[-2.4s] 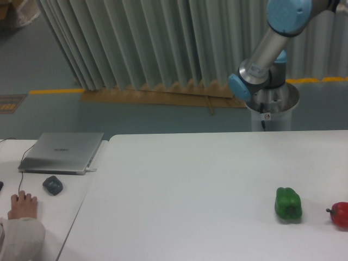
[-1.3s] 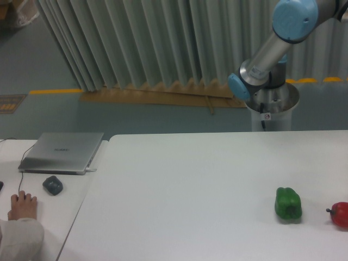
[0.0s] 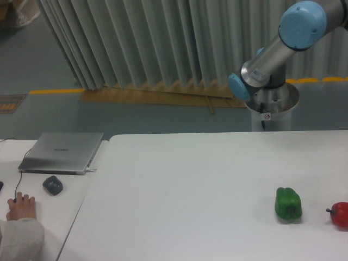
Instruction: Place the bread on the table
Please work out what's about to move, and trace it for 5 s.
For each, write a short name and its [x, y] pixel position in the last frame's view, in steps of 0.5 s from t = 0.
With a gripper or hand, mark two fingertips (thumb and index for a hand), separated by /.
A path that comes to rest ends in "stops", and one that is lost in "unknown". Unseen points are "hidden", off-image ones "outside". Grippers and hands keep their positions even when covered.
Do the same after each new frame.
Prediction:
piece of bread: hidden hidden hidden hidden hidden hidden hidden [344, 181] [336, 192] [330, 194] [331, 195]
human hand: [8, 213]/[10, 200] [8, 213]/[10, 200] [9, 212]/[12, 196] [16, 219]/[18, 212] [28, 243]/[41, 240] outside outside outside outside outside outside
gripper: outside outside outside outside outside outside outside outside/[345, 174] [345, 192]/[336, 186] [342, 195]/[331, 188] [347, 197]/[322, 179]

